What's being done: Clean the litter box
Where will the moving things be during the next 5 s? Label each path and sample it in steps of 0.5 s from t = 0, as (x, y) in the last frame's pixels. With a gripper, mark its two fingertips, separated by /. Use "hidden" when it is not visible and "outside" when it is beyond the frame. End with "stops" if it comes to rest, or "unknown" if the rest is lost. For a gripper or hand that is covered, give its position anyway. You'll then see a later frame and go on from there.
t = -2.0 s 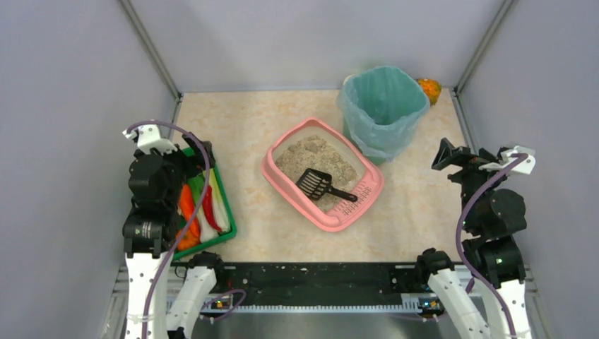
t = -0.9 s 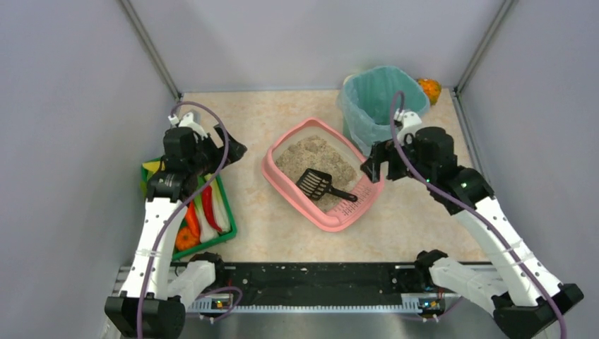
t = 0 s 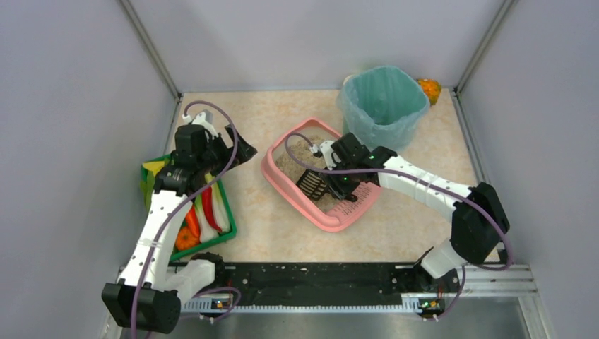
black slotted litter scoop: (323, 186) (324, 179) (326, 172) (327, 164) (328, 147) (326, 151) (327, 155) (334, 153) (335, 153) (333, 155) (334, 158)
robot's left gripper: (233, 161)/(255, 150) (230, 162)/(253, 151) (241, 159)/(263, 149) (261, 155)/(283, 146) (287, 147)/(305, 139) (301, 145)/(311, 140) (310, 144)/(310, 144) (313, 144)/(313, 144) (314, 143)/(314, 142) (312, 147)/(312, 147) (282, 137)/(302, 129)
robot's right gripper: (334, 196)/(341, 188) (337, 196)/(340, 192) (347, 174)/(351, 170) (349, 174)/(352, 169) (348, 169)/(353, 164) (345, 175)/(349, 170) (346, 177)/(355, 167) (351, 175)/(361, 164) (354, 174)/(363, 165) (353, 174)/(357, 170) (354, 173)/(357, 169)

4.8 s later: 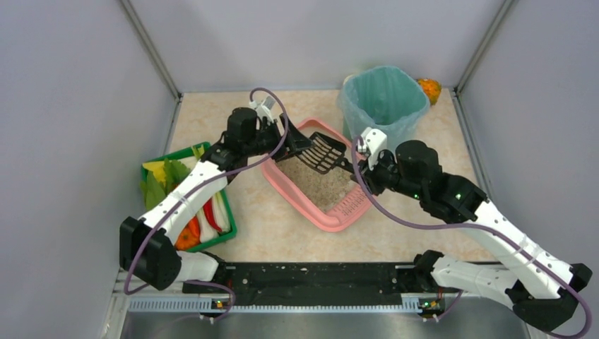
black slotted litter scoop: (331, 157) (339, 159) (337, 168) (335, 178) (329, 174) (320, 167) (320, 163) (327, 158) (328, 155) (327, 155) (336, 155)
robot's left gripper: (301, 151)/(314, 143) (226, 126)/(254, 117) (207, 156)/(236, 148) (204, 152)/(234, 143) (201, 151)/(231, 142) (200, 152)/(230, 143) (201, 152)/(230, 142) (204, 153)/(233, 143) (214, 154)/(242, 144) (220, 154)/(248, 146) (213, 161)/(240, 151)
robot's right gripper: (353, 174)/(356, 170) (359, 170)/(363, 167) (351, 178)/(355, 175) (351, 183)/(355, 180) (347, 181)/(351, 178) (341, 182)/(344, 179) (343, 184)/(347, 181) (346, 182)/(350, 179) (347, 179)/(350, 176) (346, 178)/(349, 174) (357, 176)/(361, 173)

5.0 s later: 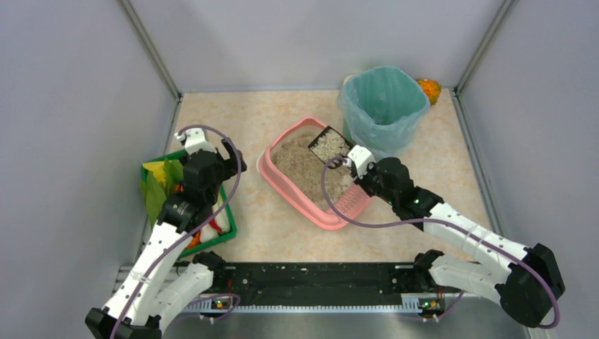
black slotted litter scoop: (337, 155) (335, 155) (325, 160) (321, 165) (323, 165) (324, 165) (326, 160) (327, 163) stops
robot's right gripper: (357, 176)/(361, 172) (358, 174)/(361, 170) (346, 182)/(350, 178) (340, 189)/(343, 186) (342, 190)/(345, 188) (342, 189)/(345, 186) (347, 184)/(351, 181) (351, 184)/(354, 180) (352, 185)/(355, 181) (350, 186)/(353, 182) (348, 189)/(351, 185)

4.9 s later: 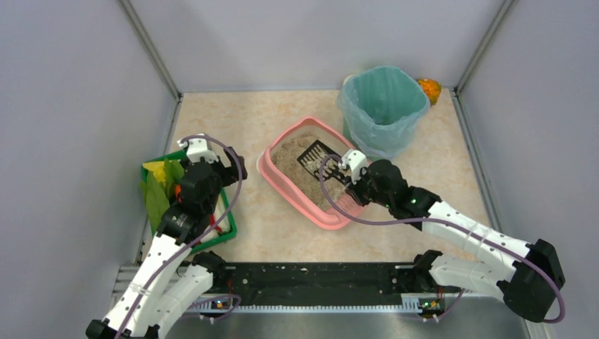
black slotted litter scoop: (326, 166) (324, 164) (326, 159) (327, 159) (326, 160) (325, 157) (343, 120) (384, 92) (405, 90) (404, 93) (393, 96)
robot's left gripper: (214, 164)/(242, 157) (210, 164)/(239, 158) (210, 163)/(238, 156) (214, 161)/(242, 155) (216, 160)/(244, 154) (216, 158)/(245, 152) (215, 156)/(244, 150) (214, 159)/(243, 153) (206, 157)/(235, 151) stops
robot's right gripper: (347, 188)/(351, 185) (345, 187)/(348, 183) (348, 180)/(351, 176) (350, 180)/(353, 176) (348, 182)/(351, 179) (349, 179)/(352, 176) (361, 153)/(365, 149) (404, 121)/(410, 118) (431, 113)/(436, 108) (435, 105)/(437, 100) (422, 102)/(421, 97)

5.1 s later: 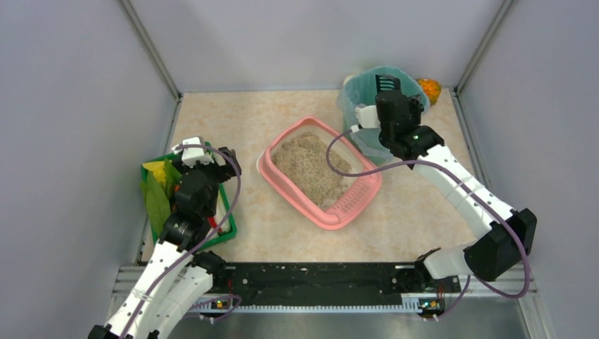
black slotted litter scoop: (389, 96) (392, 95) (395, 94) (396, 89) (387, 80) (357, 120) (351, 129) (345, 134) (336, 146) (336, 152) (327, 157)
robot's left gripper: (203, 156)/(232, 150) (203, 156)/(232, 150) (202, 157)/(232, 150) (205, 156)/(234, 151) (220, 150)/(249, 146) (253, 145)/(278, 145) (246, 153)/(271, 152) (240, 153)/(266, 150) (243, 151)/(269, 148) (233, 147)/(260, 143) (249, 141)/(274, 140)
robot's right gripper: (419, 102)/(419, 96) (416, 102)/(416, 97) (417, 103)/(417, 98) (424, 109)/(427, 104) (410, 107)/(416, 103) (379, 150)/(384, 146) (374, 156)/(378, 152) (369, 157)/(372, 153) (359, 167)/(362, 164) (356, 169)/(360, 166) (351, 174)/(354, 171)

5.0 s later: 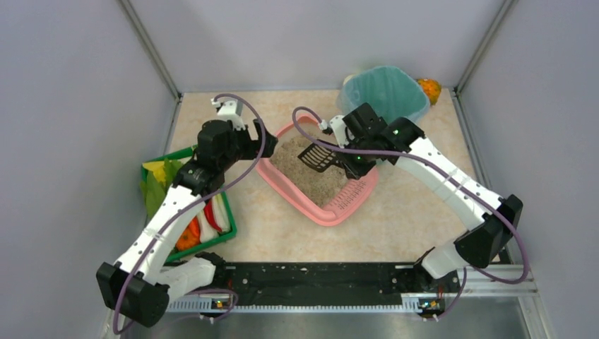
black slotted litter scoop: (327, 157) (327, 152) (327, 146) (324, 146) (326, 153) (330, 164) (336, 172) (331, 177) (317, 168) (317, 164) (316, 159)
robot's left gripper: (251, 140)/(277, 139) (276, 138)/(301, 141) (278, 140)/(304, 142) (277, 141)/(303, 141) (237, 131)/(267, 129) (217, 147)/(248, 145) (216, 147)/(247, 144) (218, 147)/(249, 145) (216, 143)/(248, 141) (213, 138)/(245, 135) (213, 136)/(246, 133)
robot's right gripper: (350, 175)/(353, 172) (350, 165)/(354, 161) (350, 166)/(353, 161) (347, 163)/(351, 159) (342, 167)/(346, 163) (343, 171)/(348, 168) (349, 177)/(353, 175) (344, 181)/(348, 179) (329, 176)/(333, 174) (328, 185)/(332, 183) (329, 179)/(333, 177)

